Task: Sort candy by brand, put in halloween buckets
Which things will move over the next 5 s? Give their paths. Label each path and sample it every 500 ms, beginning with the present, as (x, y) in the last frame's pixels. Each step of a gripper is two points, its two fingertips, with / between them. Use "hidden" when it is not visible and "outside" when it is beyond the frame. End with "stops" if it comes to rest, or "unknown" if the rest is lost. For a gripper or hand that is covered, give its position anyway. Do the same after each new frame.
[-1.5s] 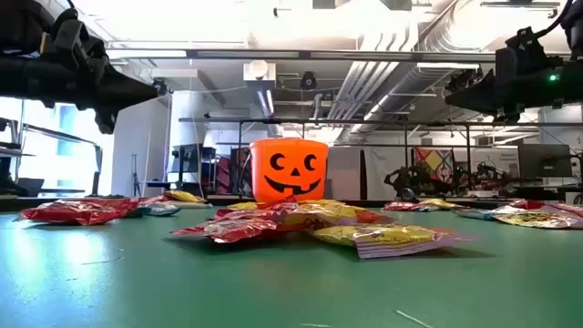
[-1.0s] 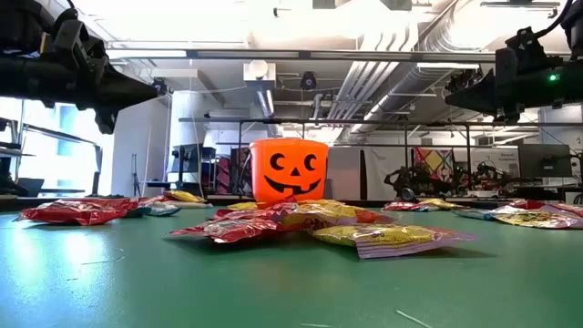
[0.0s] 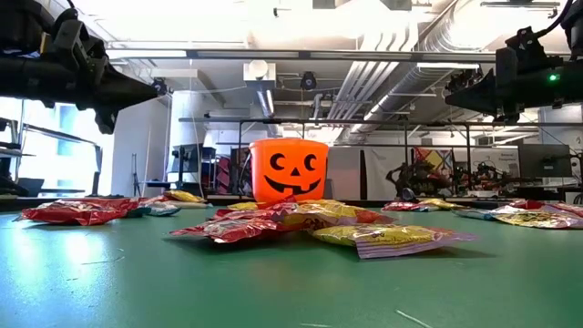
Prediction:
robot's right gripper: (446, 101)/(446, 101) (446, 101)/(446, 101) (446, 101)/(446, 101) (446, 101)/(446, 101) (446, 101)/(446, 101) (447, 98)/(447, 98) (445, 88)/(445, 88) (448, 59)/(448, 59) (446, 41)/(445, 45) (433, 56)/(432, 67) (470, 83)/(470, 99)

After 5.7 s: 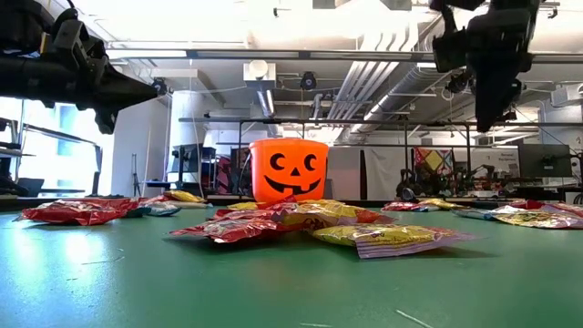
robot's right gripper: (480, 124)/(483, 134) (477, 142)/(483, 145) (472, 146)/(477, 149) (472, 149)/(478, 150) (478, 150)/(490, 152) (472, 167)/(480, 166) (489, 192)/(495, 189) (499, 190)/(502, 189) (510, 187)/(509, 187) (526, 202)/(523, 201) (519, 213)/(517, 212)

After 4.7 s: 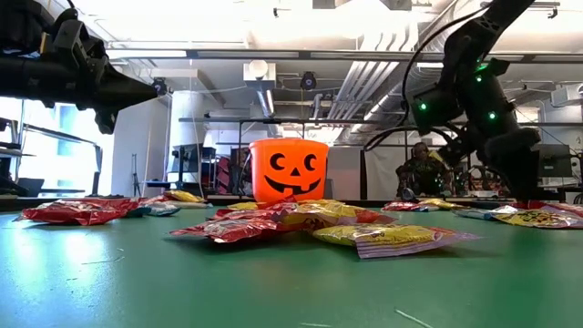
red candy packet: (526, 205) (527, 203) (526, 193) (524, 183) (451, 140) (389, 91) (347, 52) (317, 38) (309, 32) (313, 30) (313, 27)
robot's left gripper: (158, 95)/(158, 95) (158, 95)/(158, 95) (158, 95)/(158, 95) (158, 95)/(158, 95) (158, 95)/(158, 95) (159, 84)/(159, 84) (155, 43)/(155, 43) (172, 7)/(172, 7) (244, 6)/outside (288, 14)/(294, 3) (301, 28)/(310, 20)
robot's right gripper: (530, 210)/(527, 209) (519, 212)/(518, 211) (533, 207)/(533, 207) (515, 180)/(515, 180) (463, 151)/(463, 151) (377, 79)/(377, 79) (354, 45)/(354, 45) (313, 32)/(313, 32) (319, 29)/(319, 29) stops

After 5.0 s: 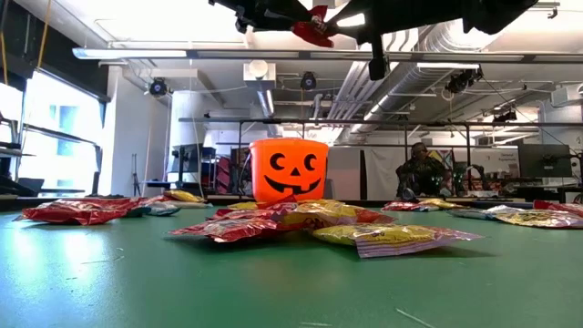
red candy packet: (313, 27) (312, 24) (280, 12) hidden hidden hidden hidden hidden hidden hidden hidden
robot's left gripper: (301, 28)/(310, 20) (307, 23)/(309, 21) (290, 14)/(290, 14) outside outside outside outside outside stops
robot's right gripper: (322, 26)/(322, 26) (322, 23)/(322, 24) (322, 1)/(325, 27) (334, 24)/(341, 46) (335, 36)/(340, 52) (337, 46)/(343, 61) (338, 52)/(344, 66) (339, 54)/(345, 68) stops

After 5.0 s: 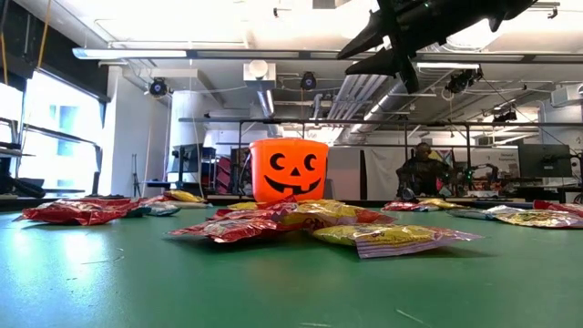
robot's left gripper: outside outside outside outside (154, 28)/(154, 28) (150, 117)/(150, 116) (157, 143)/(161, 144) (144, 164)/(155, 169) (141, 162)/(151, 168) (165, 129)/(175, 129) (176, 155)/(186, 155)
robot's right gripper: (338, 58)/(344, 71) (338, 57)/(343, 69) (339, 60)/(339, 61) (339, 60)/(339, 60) (339, 56)/(339, 57) (339, 59)/(339, 59) (340, 61)/(340, 61) (341, 64)/(341, 65) (341, 64)/(341, 65) (340, 66)/(341, 67) (342, 71)/(342, 71)

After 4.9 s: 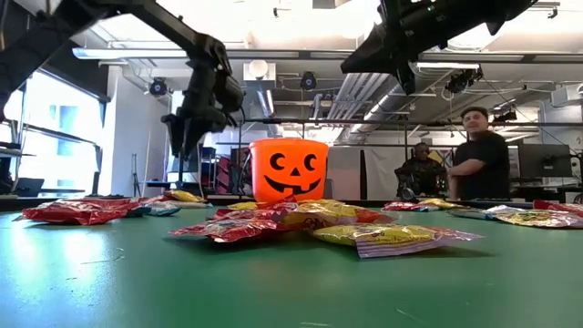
red candy packet: (156, 200) (156, 200) (156, 200) (156, 200) (156, 200) (156, 200) (159, 200) (164, 185) (169, 167) (178, 102) (141, 24)
robot's left gripper: (174, 153)/(185, 153) (179, 154)/(191, 156) (160, 156)/(172, 158) (144, 179)/(154, 182) (143, 188)/(157, 196) (143, 198)/(155, 204) (147, 202)/(152, 204) (150, 198)/(150, 198) (163, 163)/(163, 163) (171, 100)/(171, 100) (118, 16)/(118, 16)
robot's right gripper: (341, 69)/(342, 70) (344, 74)/(344, 75) (344, 75)/(344, 76) (344, 78)/(345, 78) stops

